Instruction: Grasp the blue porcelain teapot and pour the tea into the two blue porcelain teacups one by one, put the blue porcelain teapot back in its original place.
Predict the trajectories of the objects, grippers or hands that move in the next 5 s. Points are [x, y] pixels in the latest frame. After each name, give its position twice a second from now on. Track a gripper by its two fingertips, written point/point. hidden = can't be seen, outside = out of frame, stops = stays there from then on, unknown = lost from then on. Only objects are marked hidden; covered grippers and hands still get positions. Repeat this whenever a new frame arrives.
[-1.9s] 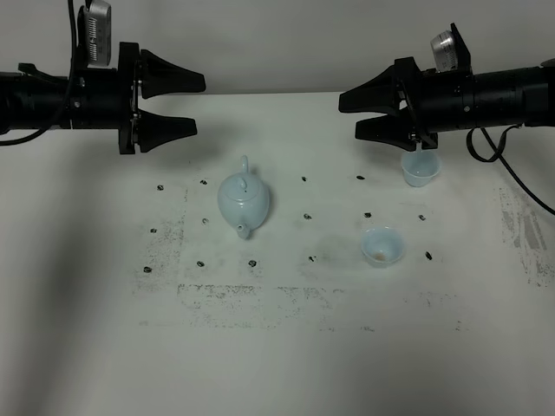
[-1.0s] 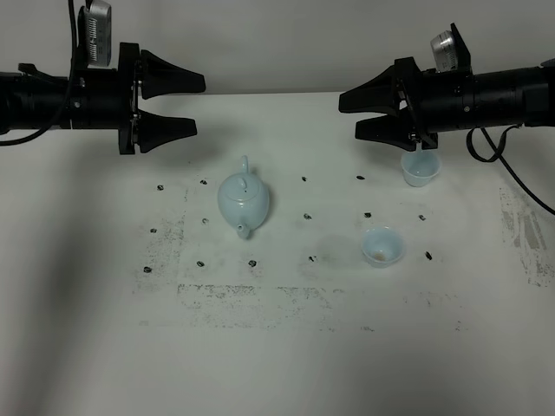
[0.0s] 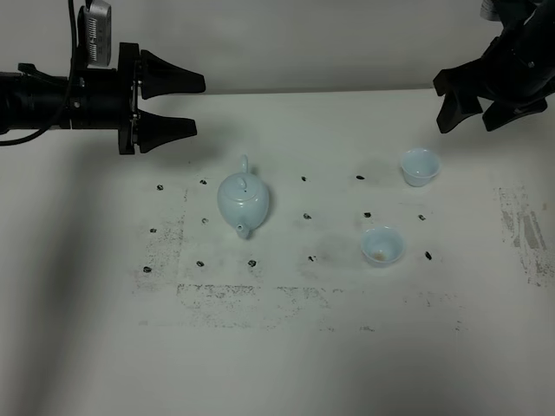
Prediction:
left gripper: [205, 83]/[196, 127] [206, 87]/[198, 130] [206, 91]/[197, 134] [206, 91]/[197, 134] [206, 92]/[198, 134] [200, 94]/[165, 111] [236, 107]/[186, 95] [253, 135]/[206, 125] [261, 162]/[217, 153] [243, 169]/[198, 158] [237, 175]/[193, 163]
right gripper: [442, 129]/[488, 127] [510, 212]/[552, 196] outside outside outside outside outside outside outside outside outside

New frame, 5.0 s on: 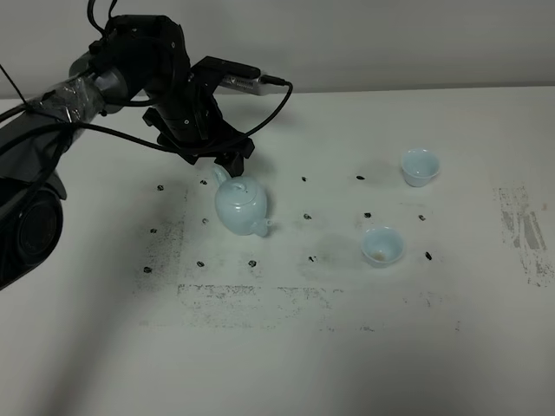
left gripper: [237, 175]/[193, 163] [225, 169]/[180, 156] [216, 168]/[170, 155] [211, 175]/[165, 163] [213, 177]/[167, 165] [208, 180]/[161, 168] [202, 172]/[153, 160] [172, 152]/[116, 137] [161, 138]/[101, 121] [161, 148]/[106, 141] [186, 169]/[136, 167]

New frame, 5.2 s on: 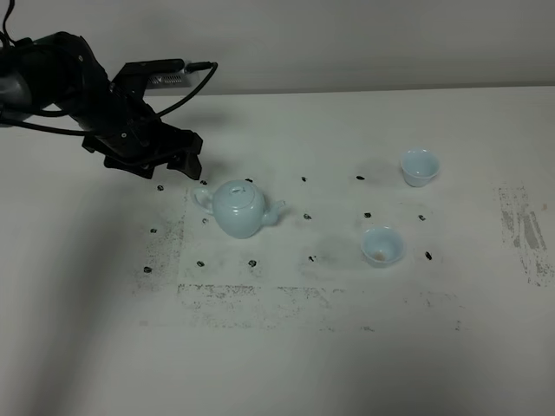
left gripper: [196, 178]/[148, 177] [191, 197]/[143, 194] [195, 209]/[148, 204] [202, 215]/[156, 209] [203, 213]/[157, 207] [215, 205]/[169, 191] [234, 196]/[189, 167] [223, 194]/[178, 166] [203, 215]/[160, 188] [190, 230]/[150, 203] [225, 209]/[188, 185]

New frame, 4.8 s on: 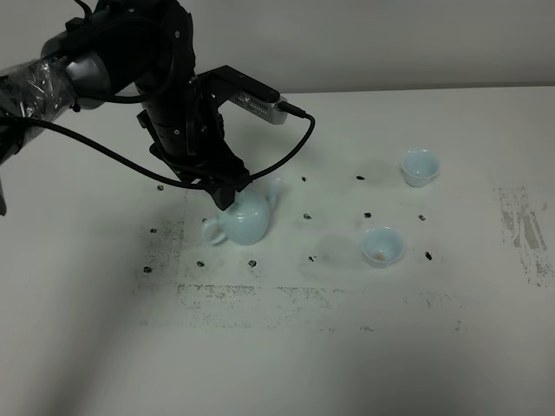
left gripper: [223, 208]/[186, 184] [230, 212]/[192, 186] [215, 233]/[180, 205] [219, 248]/[186, 219] [223, 250]/[193, 222] [226, 251]/[196, 223] [227, 251]/[197, 223] [228, 250]/[199, 223] [225, 247]/[204, 227] [221, 244]/[208, 231] [219, 242]/[211, 233]

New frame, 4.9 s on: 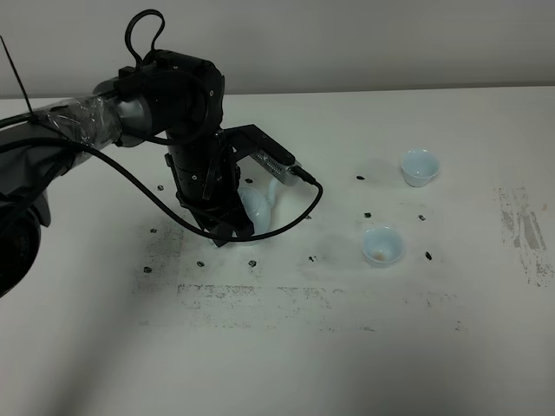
blue porcelain teapot: [245, 216] [246, 216] [247, 216] [246, 215] [246, 214] [246, 208] [247, 198] [247, 196] [257, 174] [272, 147] [302, 133]
left gripper: [219, 243]/[211, 233] [218, 241]/[211, 233] [217, 238]/[211, 232] [216, 231]/[210, 225] [215, 224]/[209, 218] [215, 216]/[210, 209] [215, 207]/[211, 200] [216, 208]/[214, 201] [226, 185]/[223, 177] [241, 157]/[237, 149] [272, 143]/[269, 134]

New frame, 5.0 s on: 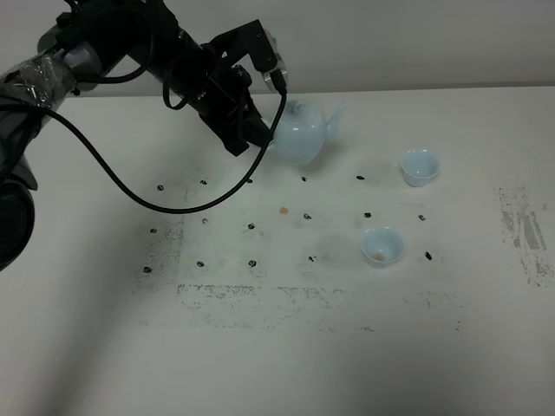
blue porcelain teapot: [300, 133] [330, 143] [337, 139] [352, 150] [353, 142] [361, 121] [363, 120] [365, 133] [374, 138] [364, 139] [356, 134]
left gripper: [270, 142]/[266, 133] [299, 151]/[296, 143] [306, 146]/[304, 137] [321, 155]/[318, 147] [322, 149]/[319, 141] [332, 129]/[330, 121] [334, 126]/[332, 118] [335, 138]/[333, 130] [343, 144]/[341, 137] [333, 146]/[331, 138] [325, 142]/[323, 134]

